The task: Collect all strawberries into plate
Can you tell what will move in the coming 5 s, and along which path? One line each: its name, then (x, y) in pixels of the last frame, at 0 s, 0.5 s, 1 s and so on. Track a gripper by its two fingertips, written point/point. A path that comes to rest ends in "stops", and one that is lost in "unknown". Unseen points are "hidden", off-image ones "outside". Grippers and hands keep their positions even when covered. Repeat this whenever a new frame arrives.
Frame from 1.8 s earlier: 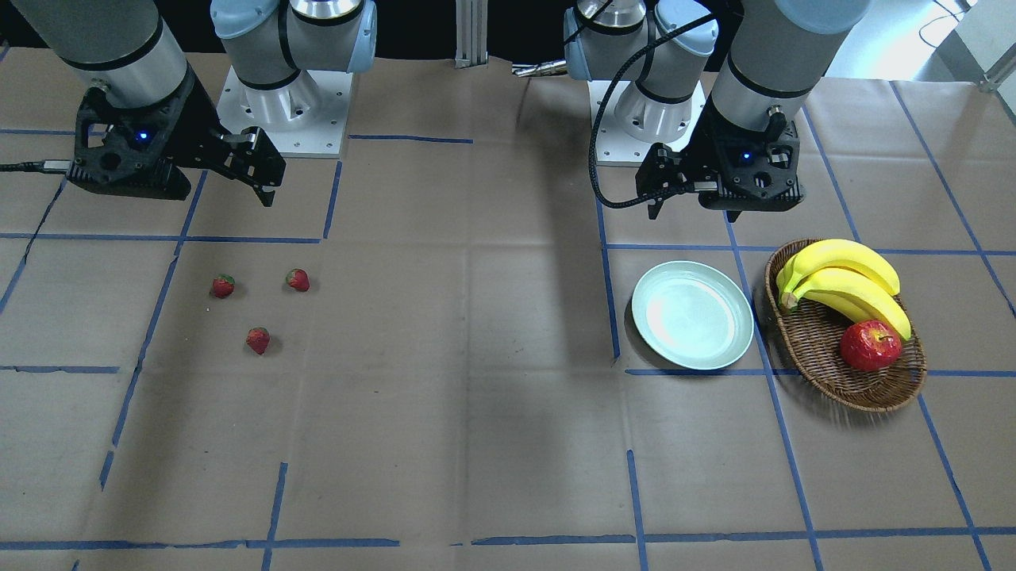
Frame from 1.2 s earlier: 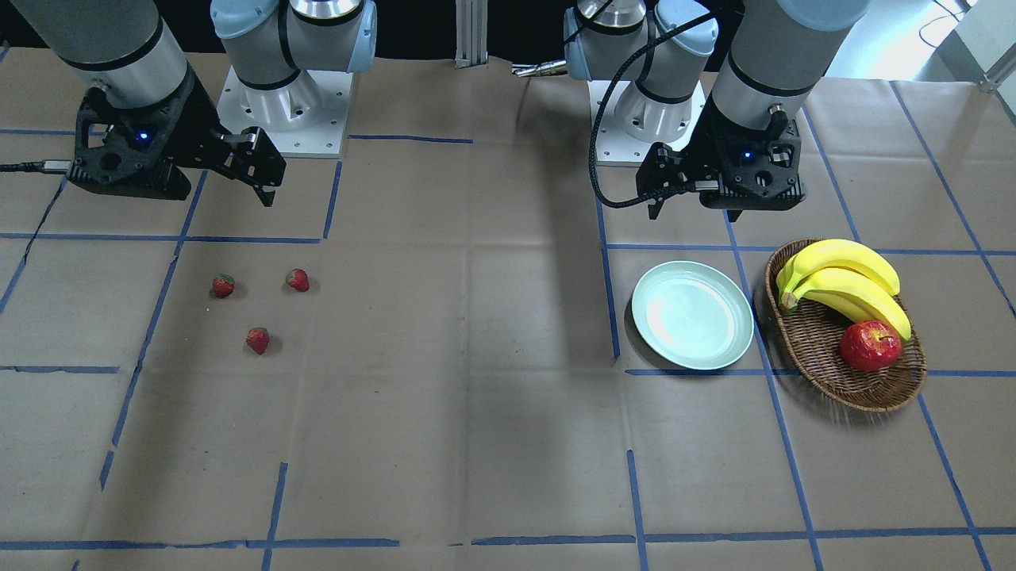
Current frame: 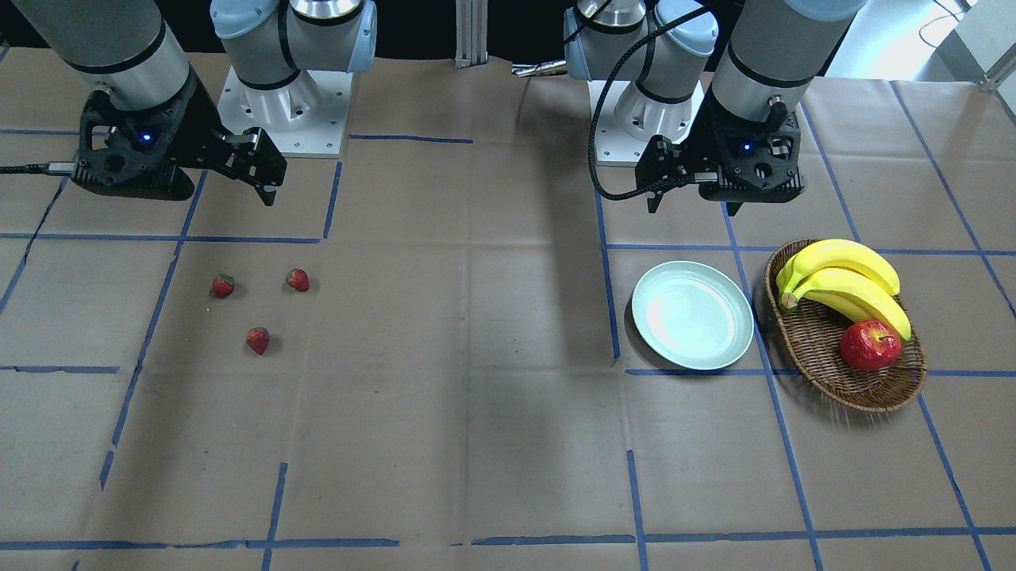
red strawberry: (297, 281) (297, 281) (297, 281) (297, 281) (297, 281) (295, 286) (292, 292) (305, 298) (403, 311) (479, 322) (479, 328)
robot's left gripper: (725, 212)/(653, 209) (724, 212)/(652, 209) (715, 211)/(644, 208) (705, 207)/(635, 203) (704, 204)/(635, 200) (702, 210)/(633, 205) (705, 206)/(635, 203) (703, 204)/(634, 201) (701, 207)/(632, 203) (697, 212)/(629, 208) (691, 214)/(625, 211)
robot's right gripper: (270, 200)/(192, 194) (279, 180)/(204, 177) (290, 222)/(223, 227) (300, 283)/(242, 287) (318, 287)/(264, 289) (313, 288)/(274, 290) (299, 294)/(282, 295) (318, 308)/(299, 309) (439, 323)/(421, 322) (490, 328)/(469, 327) (473, 327)/(417, 326)

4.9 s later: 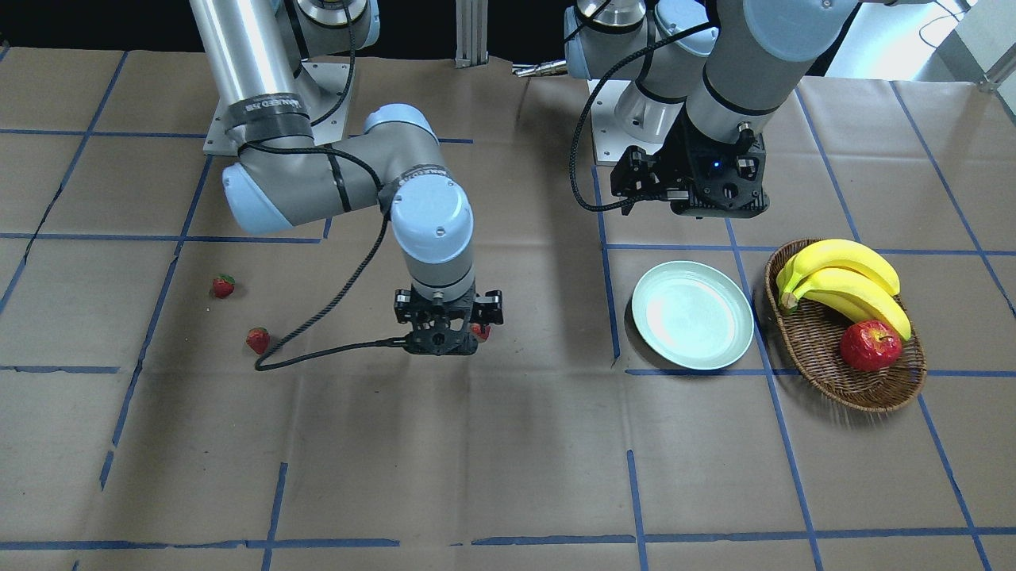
red strawberry: (479, 328) (479, 328) (479, 328) (479, 328) (479, 328) (479, 328) (479, 328) (480, 328) hidden hidden (659, 309)
red strawberry: (257, 339) (257, 339) (257, 339) (252, 343) (246, 346) (235, 350) (224, 354) (233, 354) (257, 352) hidden hidden
robot's left gripper: (693, 214)/(627, 210) (666, 226)/(603, 224) (602, 285)/(540, 282) (562, 321)/(503, 317) (524, 328)/(468, 323) (512, 326)/(459, 322) (496, 320)/(454, 317) (485, 323)/(466, 322) (507, 325)/(488, 323) (615, 309)/(596, 307) (685, 295)/(667, 292)
robot's right gripper: (480, 328)/(430, 327) (365, 316)/(301, 318) (274, 336)/(213, 338) (281, 336)/(225, 338) (269, 339)/(241, 340) (248, 352)/(227, 352) (239, 351)/(218, 352) (250, 352)/(228, 353) (270, 350)/(248, 351) (370, 330)/(349, 331) (451, 315)/(432, 315)

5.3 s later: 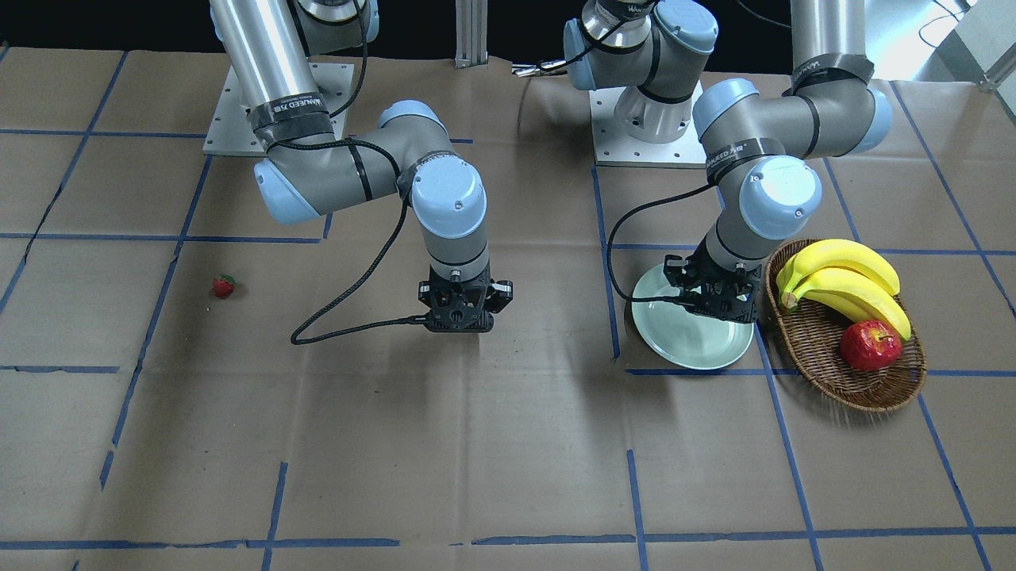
red strawberry: hidden hidden (479, 328) (479, 328) (479, 328) (481, 329) (483, 330) (486, 331) (495, 330) (552, 323) (623, 314)
red strawberry: (224, 287) (224, 287) (224, 287) (224, 287) (224, 287) (221, 287) (218, 288) (212, 291) (197, 307) hidden hidden
robot's left gripper: (701, 296)/(682, 293) (713, 299)/(677, 292) (685, 302)/(638, 295) (607, 303)/(559, 302) (539, 306)/(491, 311) (514, 329)/(468, 336) (510, 330)/(464, 338) (497, 329)/(466, 334) (498, 331)/(479, 333) (590, 320)/(569, 319) (678, 303)/(658, 300)
robot's right gripper: (480, 319)/(461, 319) (491, 329)/(458, 328) (415, 306)/(350, 307) (268, 278)/(203, 281) (254, 283)/(195, 285) (253, 284)/(199, 284) (241, 283)/(205, 282) (226, 285)/(207, 284) (202, 304)/(181, 303) (289, 325)/(268, 325) (443, 343)/(424, 342)

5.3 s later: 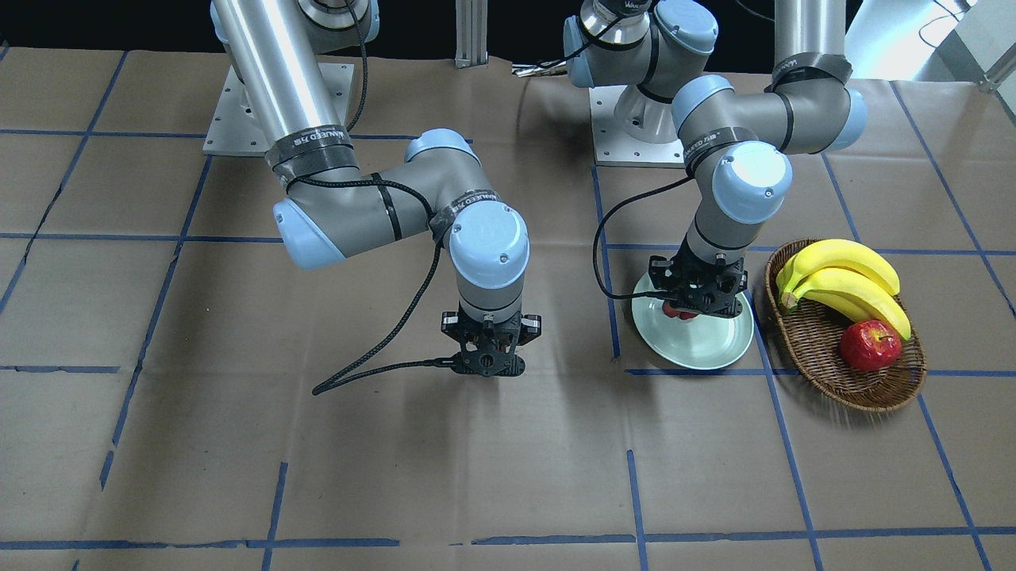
red strawberry: (673, 308) (679, 325) (685, 342) (683, 347) stops
red strawberry: hidden hidden (468, 363) (468, 363) (468, 363) (469, 365) (482, 362) (534, 344) (585, 325) (625, 311) hidden
robot's left gripper: (692, 302)/(669, 298) (687, 306)/(643, 300) (645, 305)/(602, 302) (583, 312)/(535, 314) (516, 344)/(461, 351) (503, 359)/(450, 368) (499, 360)/(450, 368) (478, 364)/(459, 367) (532, 347)/(512, 347) (652, 308)/(632, 303) (679, 288)/(659, 282)
robot's right gripper: (500, 348)/(481, 346) (484, 355)/(463, 353) (469, 333)/(409, 328) (349, 265)/(277, 261) (288, 203)/(210, 203) (287, 200)/(210, 201) (282, 195)/(204, 194) (278, 188)/(198, 187) stops

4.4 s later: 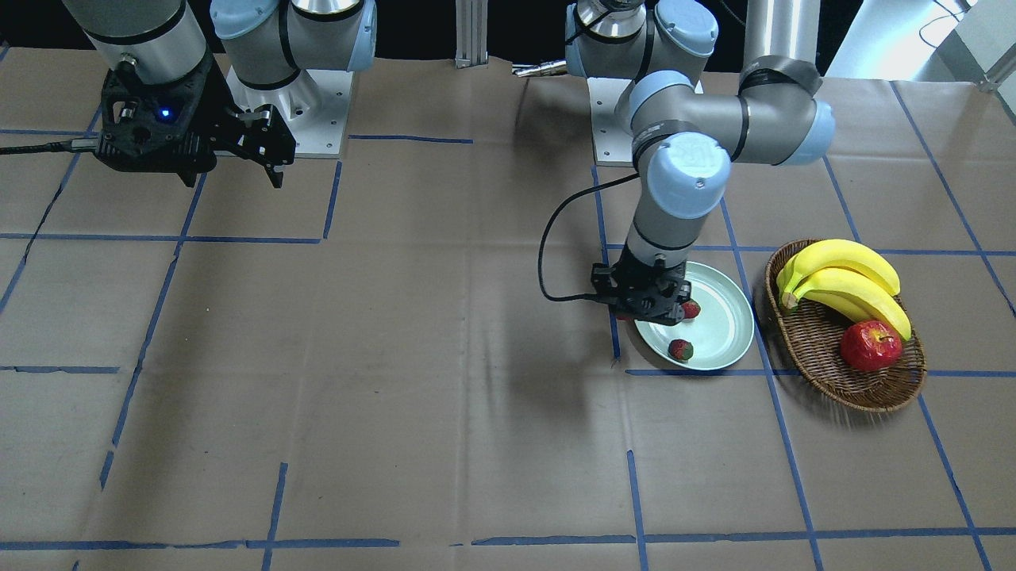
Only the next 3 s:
red strawberry: (625, 311) hidden hidden (698, 284) stops
robot's left gripper: (631, 317)/(610, 313) (678, 287)/(659, 282) (688, 291)/(650, 283) (666, 295)/(610, 289) (638, 264)/(575, 261) (657, 191)/(585, 188) (661, 178)/(588, 175)

